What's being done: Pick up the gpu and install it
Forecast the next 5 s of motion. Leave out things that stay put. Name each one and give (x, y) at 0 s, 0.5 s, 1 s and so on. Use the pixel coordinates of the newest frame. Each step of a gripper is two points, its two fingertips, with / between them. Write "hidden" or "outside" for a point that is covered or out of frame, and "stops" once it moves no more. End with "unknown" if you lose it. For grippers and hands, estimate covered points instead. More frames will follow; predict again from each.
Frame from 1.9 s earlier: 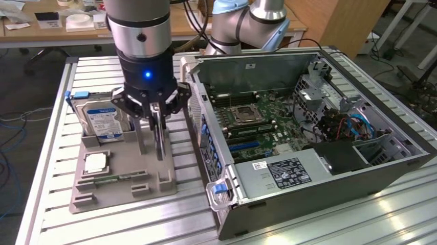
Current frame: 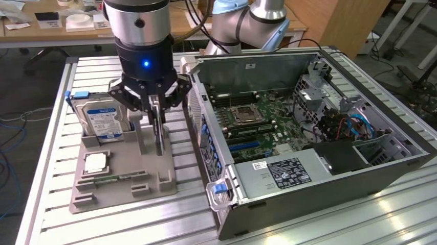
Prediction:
graphics card: (157, 123) (157, 120) (156, 117) (156, 114) (155, 110) (155, 106) (154, 102) (154, 100) (154, 97) (154, 95) (154, 93)
gripper: (162, 121)/(153, 122) (161, 117)/(152, 118) (161, 113)/(152, 114) (161, 110)/(151, 111) (160, 108)/(151, 109) (160, 104)/(150, 105) (159, 100)/(150, 101) (159, 95)/(149, 96) (159, 92)/(148, 93) stops

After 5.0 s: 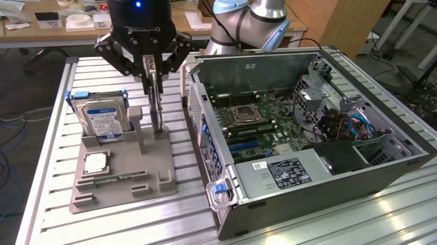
graphics card: (154, 93) (153, 89) (153, 88) (153, 87) (153, 86) (153, 86) (154, 86) (155, 86) (157, 86) (159, 86) (160, 86)
gripper: (158, 91)/(148, 92) (158, 87)/(148, 88) (158, 86)/(147, 87) (158, 85)/(147, 86) (158, 85)/(147, 85) (158, 84)/(147, 85) (159, 84)/(148, 85) (160, 84)/(149, 85) (162, 84)/(151, 85) stops

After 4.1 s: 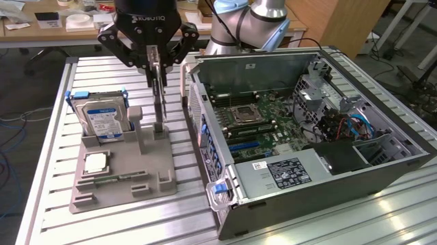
graphics card: (157, 86) (159, 86) (161, 86) (162, 86) (164, 86) (168, 85) (173, 85) (179, 84) (186, 84) (192, 83) (197, 83)
gripper: (162, 84)/(152, 85) (164, 84)/(154, 85) (165, 84)/(155, 84) (167, 83)/(156, 84) (168, 83)/(158, 84) (172, 83)/(162, 84) (177, 82)/(167, 83) (183, 82)/(173, 83) (190, 81)/(180, 82) (196, 80)/(186, 81) (201, 80)/(192, 80)

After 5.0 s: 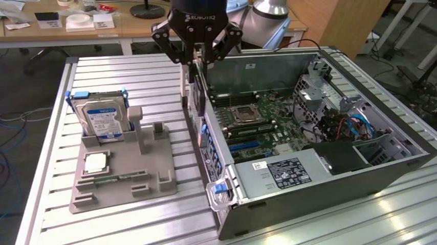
graphics card: (197, 83) (202, 83) (205, 82) (208, 82) (212, 82) (215, 81) (217, 81) (218, 80) (220, 80) stops
gripper: (201, 80)/(192, 80) (205, 79)/(196, 80) (208, 79)/(199, 79) (210, 78)/(201, 79) (213, 78)/(204, 79) (216, 78)/(206, 78) (218, 77)/(209, 78) (219, 77)/(210, 77) (220, 76)/(211, 77) (221, 76)/(212, 77) (223, 76)/(214, 76)

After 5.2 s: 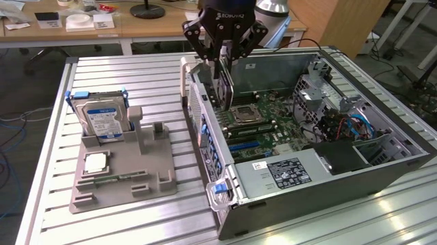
graphics card: (223, 80) (225, 79) (227, 79) (228, 79) (229, 78) (230, 78) (232, 78) (235, 78) (236, 77) stops
gripper: (224, 76)/(215, 76) (226, 75)/(217, 76) (227, 75)/(218, 75) (228, 74)/(219, 75) (229, 74)/(220, 74) (230, 73)/(222, 74) (233, 73)/(224, 73) (235, 73)/(226, 73) (237, 72)/(228, 73) stops

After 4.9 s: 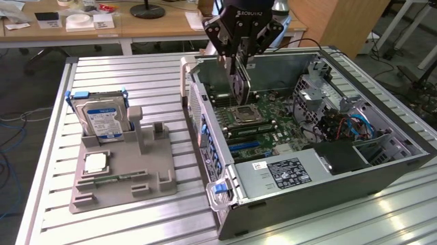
graphics card: (239, 76) (240, 76) (241, 76) (242, 76) (244, 75) (246, 75) (251, 73) (257, 72) (262, 71) (267, 70) (271, 69)
gripper: (239, 71)/(231, 72) (241, 71)/(232, 71) (242, 70)/(233, 71) (243, 70)/(234, 70) (244, 69)/(236, 70) (246, 69)/(238, 69) (251, 68)/(242, 68) (257, 67)/(249, 67) (263, 66)/(255, 66) (269, 65)/(261, 65) (272, 64)/(265, 65)

